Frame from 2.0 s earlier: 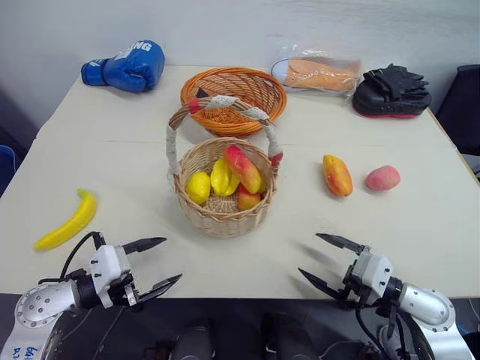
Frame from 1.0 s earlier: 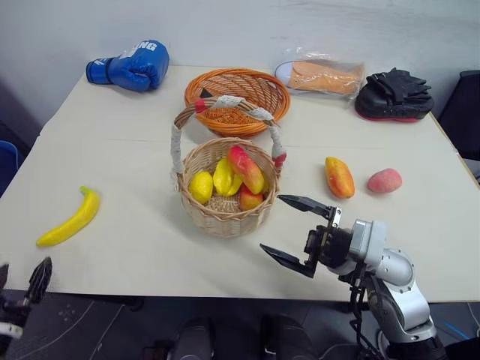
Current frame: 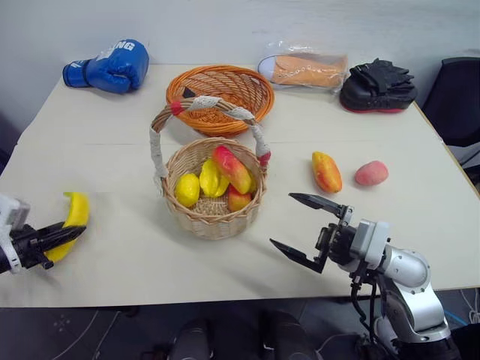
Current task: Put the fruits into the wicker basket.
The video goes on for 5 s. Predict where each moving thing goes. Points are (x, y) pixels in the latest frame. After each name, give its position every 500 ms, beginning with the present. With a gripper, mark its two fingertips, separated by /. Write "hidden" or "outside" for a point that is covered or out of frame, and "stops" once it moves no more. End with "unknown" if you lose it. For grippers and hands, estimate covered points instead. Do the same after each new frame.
yellow banana: (70, 229) (183, 177) (214, 166) (223, 191) (211, 203) (205, 204) (202, 205) (205, 204) (198, 203) stops
yellow-orange mango: (326, 172) (331, 172) (332, 173) (334, 173) (333, 173) (327, 171) (327, 167) (324, 165) (245, 166) (218, 184) (214, 193)
wicker basket with handle: (214, 182) (219, 180) (223, 176) (226, 175) (225, 175) (218, 176) (216, 176) (218, 176) (211, 175) (215, 173) (216, 174)
red-yellow mango: (232, 169) (236, 168) (242, 166) (245, 167) (244, 169) (238, 169) (235, 169) (238, 169) (231, 168) (234, 165) (235, 164)
yellow lemon: (187, 190) (192, 189) (197, 184) (200, 184) (199, 182) (192, 183) stops
yellow starfruit: (215, 178) (219, 177) (224, 174) (227, 173) (225, 173) (219, 174) (216, 174) (219, 173) (213, 173) stops
small red-orange fruit: (239, 198) (242, 197) (247, 194) (249, 194) (248, 194) (243, 194) (241, 194) (244, 194) (237, 194) (240, 190) (241, 190)
left gripper: (74, 222)/(87, 227) (175, 182)/(187, 196) (211, 166)/(220, 196) (155, 179)/(161, 212) (137, 212)/(145, 247) (160, 188)/(172, 224) (176, 184)/(187, 221) (180, 193)/(188, 231) (163, 202)/(170, 239) (167, 196)/(174, 233) (189, 187)/(193, 225)
right gripper: (288, 193)/(269, 238) (303, 197)/(281, 238) (312, 207)/(286, 245) (361, 215)/(330, 245) (383, 254)/(351, 272) (371, 168)/(338, 180) (339, 153)/(314, 170) (328, 154)/(308, 169) (251, 154)/(232, 178) (232, 155)/(216, 190) (345, 195)/(317, 217)

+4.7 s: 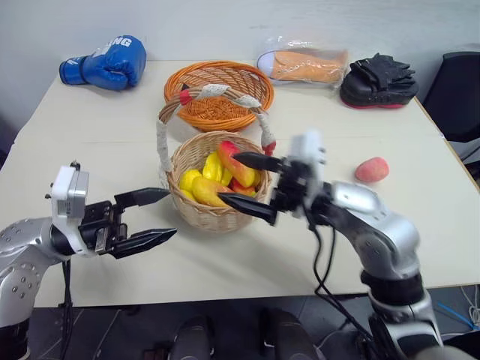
yellow banana: (202, 202) (199, 205) (198, 205) (200, 205) (199, 205) (199, 205) (198, 206) (197, 208) (189, 209) (192, 209) (226, 194)
yellow-orange mango: (214, 193) (215, 193) (214, 193) (216, 192) (215, 192) (215, 193) (214, 194) (213, 194) (207, 196) (211, 198) (242, 187)
pink peach: (372, 169) (367, 169) (366, 168) (368, 169) (363, 169) (337, 173) (285, 179) (233, 185) (228, 186) (234, 191) (266, 189)
wicker basket with handle: (218, 173) (215, 175) (213, 176) (216, 175) (215, 175) (215, 176) (213, 176) (211, 176) (204, 178) (211, 180) (254, 172)
red-yellow mango: (236, 164) (234, 165) (233, 165) (235, 164) (234, 164) (234, 164) (232, 164) (230, 164) (224, 164) (233, 168) (275, 169)
yellow lemon: (191, 183) (188, 184) (188, 184) (190, 184) (189, 184) (188, 184) (187, 185) (186, 186) (179, 188) (186, 187) (227, 173)
yellow starfruit: (217, 170) (215, 171) (214, 171) (216, 171) (215, 171) (215, 171) (213, 172) (211, 173) (205, 174) (212, 176) (252, 170)
small red-orange fruit: (243, 188) (240, 191) (239, 190) (241, 190) (240, 190) (240, 190) (239, 191) (238, 191) (231, 192) (238, 196) (273, 194)
left gripper: (171, 192)/(178, 229) (201, 183)/(204, 221) (206, 181)/(210, 220) (207, 178)/(213, 217) (199, 174)/(207, 213) (187, 179)/(197, 218) (167, 188)/(180, 224) (146, 196)/(163, 229) (137, 178)/(154, 209) (143, 177)/(159, 207) (159, 174)/(173, 204)
right gripper: (232, 155)/(217, 194) (420, 221)/(383, 232) (409, 196)/(375, 205) (383, 151)/(355, 159) (372, 156)/(346, 165) (344, 166)/(322, 184) (296, 175)/(280, 203) (247, 184)/(239, 221) (278, 148)/(269, 176) (237, 151)/(236, 164) (282, 151)/(279, 159)

